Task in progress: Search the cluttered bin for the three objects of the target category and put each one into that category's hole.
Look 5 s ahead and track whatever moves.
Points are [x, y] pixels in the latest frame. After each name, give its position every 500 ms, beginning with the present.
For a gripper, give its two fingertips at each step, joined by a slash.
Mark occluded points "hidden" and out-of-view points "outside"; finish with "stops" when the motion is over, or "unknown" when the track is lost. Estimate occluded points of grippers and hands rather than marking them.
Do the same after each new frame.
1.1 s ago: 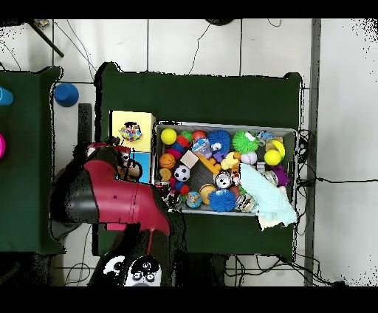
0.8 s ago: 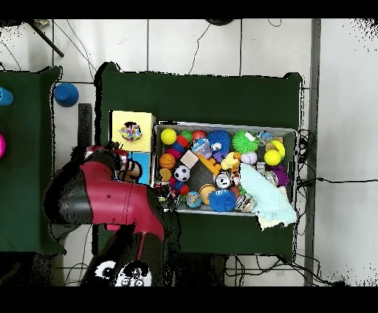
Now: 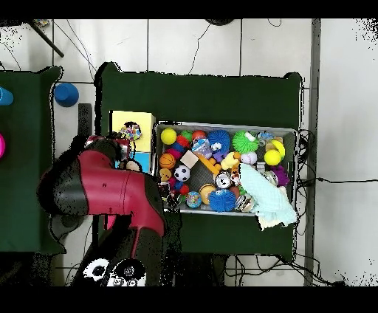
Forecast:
gripper: [123, 132]/[123, 132] [126, 128]/[126, 128] [130, 127]/[130, 127] [138, 124]/[138, 124] [148, 124]/[148, 124] [148, 124]/[148, 124] [146, 123]/[146, 123] [145, 123]/[145, 123] [143, 124]/[143, 124] [140, 123]/[140, 123] [138, 122]/[138, 122]

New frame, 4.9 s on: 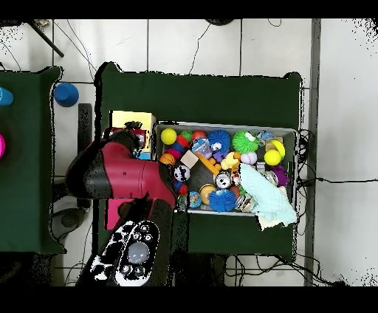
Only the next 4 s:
gripper: [140, 122]/[140, 122] [136, 122]/[136, 122] [133, 117]/[133, 117] [134, 115]/[134, 115] [137, 117]/[137, 117] [138, 118]/[138, 118] [139, 120]/[139, 120] [140, 122]/[140, 122] [140, 123]/[140, 123]

